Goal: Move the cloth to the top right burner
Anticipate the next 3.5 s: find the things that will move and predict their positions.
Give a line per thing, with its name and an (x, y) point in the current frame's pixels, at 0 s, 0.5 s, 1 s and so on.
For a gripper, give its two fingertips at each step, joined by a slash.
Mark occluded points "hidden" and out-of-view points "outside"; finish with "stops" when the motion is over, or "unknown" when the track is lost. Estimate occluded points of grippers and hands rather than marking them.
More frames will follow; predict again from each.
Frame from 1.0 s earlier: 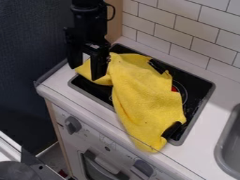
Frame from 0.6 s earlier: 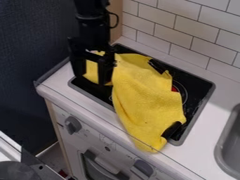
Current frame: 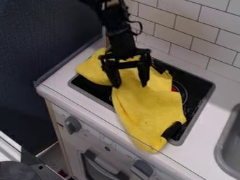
yellow cloth: (138, 95) (135, 94) (136, 94) (137, 93) (149, 90) (171, 90) (180, 94) (179, 93)
black robot gripper: (117, 88)/(144, 87) (113, 92)/(138, 92) (120, 91)/(137, 90) (129, 86)/(136, 86) (160, 80)/(164, 80) (196, 82)/(201, 82) (206, 94)/(210, 94) (198, 85)/(212, 88)

